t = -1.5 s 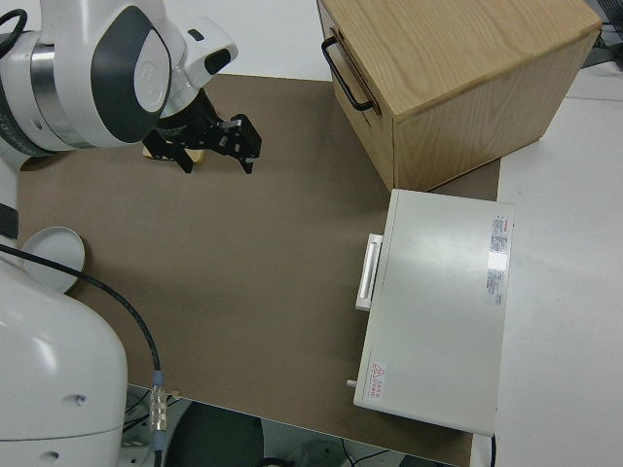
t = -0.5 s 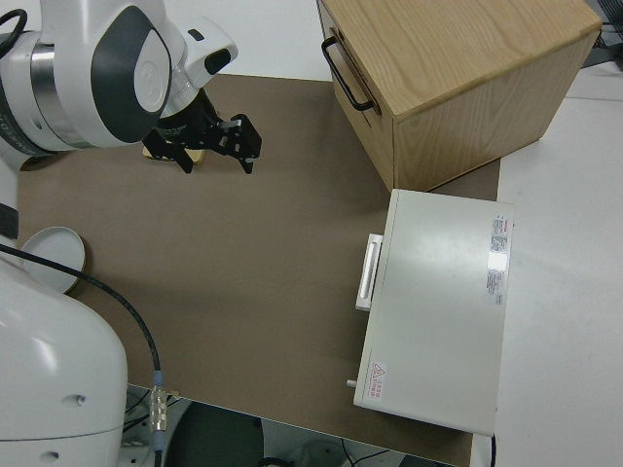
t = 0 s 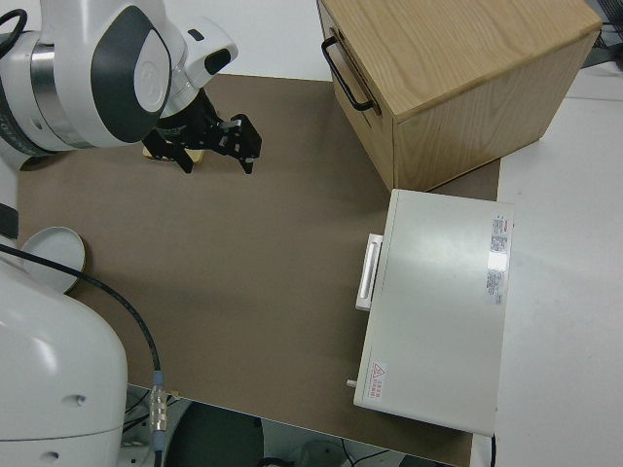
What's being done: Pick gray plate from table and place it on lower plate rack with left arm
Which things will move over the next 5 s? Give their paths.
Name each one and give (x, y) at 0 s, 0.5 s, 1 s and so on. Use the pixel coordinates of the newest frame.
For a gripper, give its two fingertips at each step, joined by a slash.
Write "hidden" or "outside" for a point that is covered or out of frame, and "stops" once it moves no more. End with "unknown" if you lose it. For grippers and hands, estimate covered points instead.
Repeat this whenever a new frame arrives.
gray plate: (53, 261) (53, 261) (53, 261) (53, 261) (53, 261) (55, 262) (61, 263) (61, 262) (61, 259) (53, 254) (38, 244)
left gripper: outside outside outside (24, 238)/(5, 265) (37, 246)/(14, 271) (45, 251)/(24, 271) (46, 252)/(34, 264) (41, 250)/(32, 258) (35, 247)/(29, 254) (25, 241)/(21, 247) (12, 231)/(9, 237)

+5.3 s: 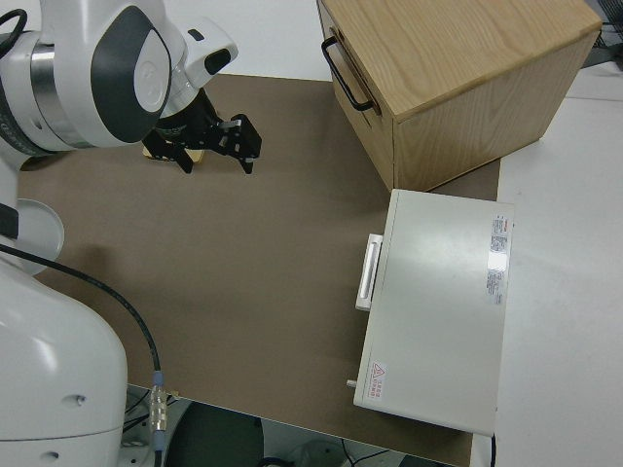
gray plate: (27, 238) (7, 222) hidden hidden hidden hidden hidden hidden hidden hidden hidden

